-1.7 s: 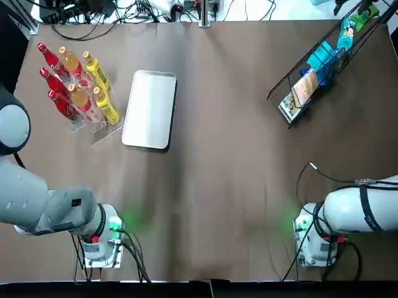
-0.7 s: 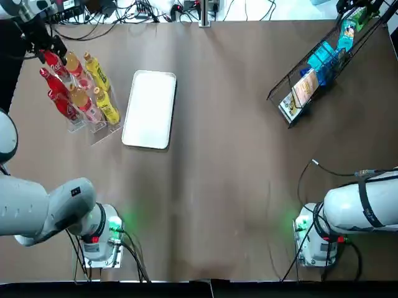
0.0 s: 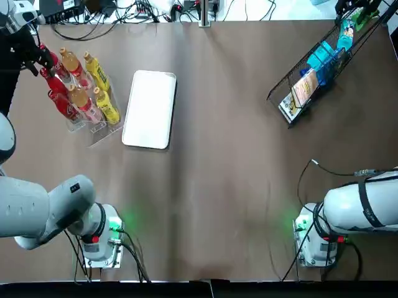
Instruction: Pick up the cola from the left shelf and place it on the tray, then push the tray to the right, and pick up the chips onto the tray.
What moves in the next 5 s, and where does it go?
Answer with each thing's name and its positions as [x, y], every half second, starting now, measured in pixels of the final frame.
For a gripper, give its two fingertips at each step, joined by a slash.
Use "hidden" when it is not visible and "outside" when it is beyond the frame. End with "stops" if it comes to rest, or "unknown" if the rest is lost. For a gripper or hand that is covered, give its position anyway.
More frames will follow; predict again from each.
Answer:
red cola bottle: [57, 86] [57, 86] [57, 86] [57, 86] [56, 85] [50, 73] [44, 51] [61, 44] [89, 49] [119, 59] [138, 74]
turquoise chips bag: [346, 35] [346, 35] [346, 35] [346, 35] [346, 35] [346, 35] [346, 36] [346, 36] [349, 33] [345, 28] [321, 28]
left gripper: [36, 76]/[53, 76] [38, 79]/[50, 79] [39, 80]/[48, 79] [40, 78]/[48, 78] [40, 76]/[46, 75] [34, 65]/[40, 63] [27, 40]/[33, 37] [44, 32]/[51, 29] [75, 36]/[82, 32] [108, 45]/[115, 41] [128, 61]/[135, 57]
right gripper: [337, 24]/[358, 24] [337, 27]/[358, 25] [336, 28]/[356, 26] [336, 28]/[356, 25] [337, 29]/[356, 26] [338, 31]/[356, 28] [337, 35]/[355, 32] [339, 37]/[353, 34] [343, 33]/[356, 30] [340, 22]/[352, 20] [318, 19]/[327, 18]

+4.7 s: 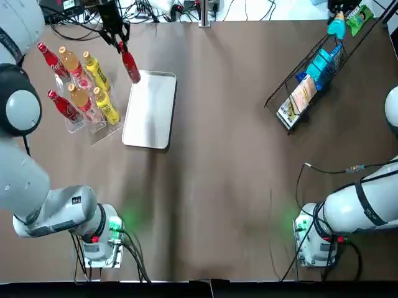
red cola bottle: [129, 64] [146, 83] [148, 87] [149, 90] [150, 92] [150, 92] [150, 92] [152, 91] [162, 89] [188, 88] [211, 90]
white rectangular tray: [149, 110] [149, 110] [149, 110] [149, 110] [149, 110] [149, 110] [149, 110] [151, 109] [163, 106] [187, 106] [211, 109]
turquoise chips bag: [337, 25] [306, 30] [295, 34] [286, 38] [278, 41] [275, 43] [273, 46] [270, 47] [267, 49] [260, 56] [246, 73]
left gripper: [119, 50]/[126, 46] [136, 71]/[143, 68] [130, 74]/[140, 71] [122, 76]/[136, 73] [118, 82]/[134, 80] [121, 96]/[132, 95] [126, 104]/[132, 103] [130, 104]/[133, 103] [140, 104]/[142, 102] [164, 103]/[166, 102] [187, 106]/[188, 105]
right gripper: [334, 17]/[344, 16] [304, 21]/[312, 20] [293, 25]/[301, 25] [284, 29]/[291, 29] [277, 33]/[283, 33] [275, 35]/[281, 35] [273, 38]/[278, 38] [270, 40]/[276, 40] [267, 42]/[273, 42] [260, 48]/[266, 49] [246, 66]/[251, 66]

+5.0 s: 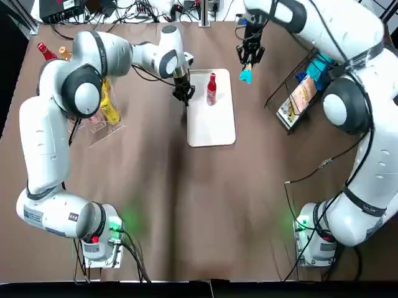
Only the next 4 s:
turquoise chips bag: [246, 73] [234, 84] [231, 91] [231, 96] [230, 100] [230, 103] stops
left gripper: [187, 106]/[188, 105] [188, 103]/[193, 101] [160, 69]/[177, 64] [121, 44]/[141, 43] [97, 30]/[119, 30] outside outside outside outside
right gripper: [246, 66]/[251, 66] [234, 78]/[239, 78] [231, 86]/[236, 87] [228, 91]/[235, 91] [229, 91]/[236, 90] [233, 83]/[240, 84] [246, 67]/[254, 67] [275, 38]/[286, 37] [293, 19]/[309, 17]

